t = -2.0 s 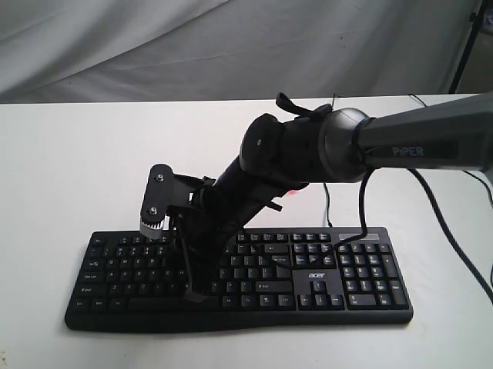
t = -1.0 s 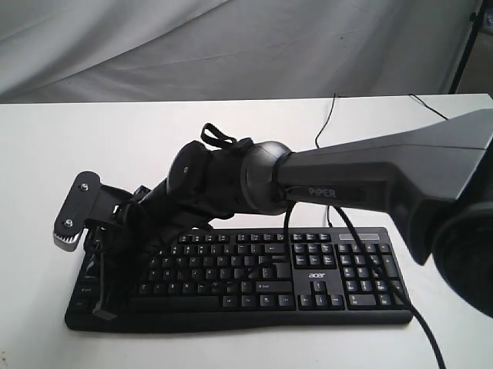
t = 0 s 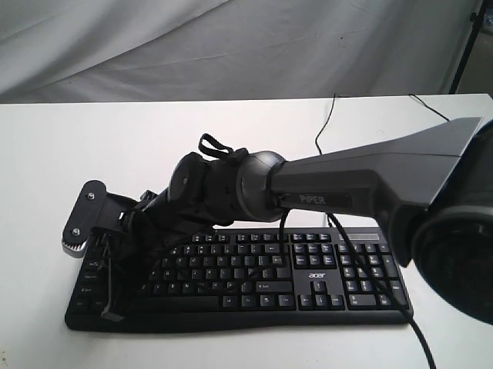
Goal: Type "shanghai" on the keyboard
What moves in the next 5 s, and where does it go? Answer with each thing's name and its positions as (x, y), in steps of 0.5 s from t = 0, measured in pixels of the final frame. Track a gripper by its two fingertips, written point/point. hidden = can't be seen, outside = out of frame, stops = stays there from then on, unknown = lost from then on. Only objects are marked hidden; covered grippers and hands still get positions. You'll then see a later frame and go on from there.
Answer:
robot's right gripper: (104, 273)/(104, 273) (104, 273)/(104, 273) (106, 274)/(106, 274) (101, 266)/(101, 266) (106, 265)/(106, 265) (198, 245)/(198, 245) (206, 251)/(206, 251) (201, 251)/(201, 251) (202, 258)/(202, 258) (202, 257)/(202, 257) (203, 261)/(203, 261)

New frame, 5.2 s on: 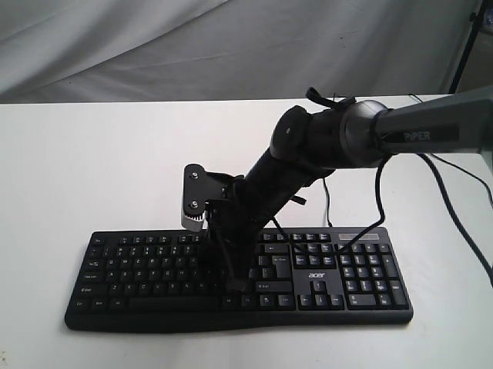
robot's right gripper: (203, 262)/(203, 262) (203, 263)/(203, 263) (199, 249)/(199, 249) (197, 246)/(197, 246) (166, 162)/(166, 162) outside outside outside outside outside outside

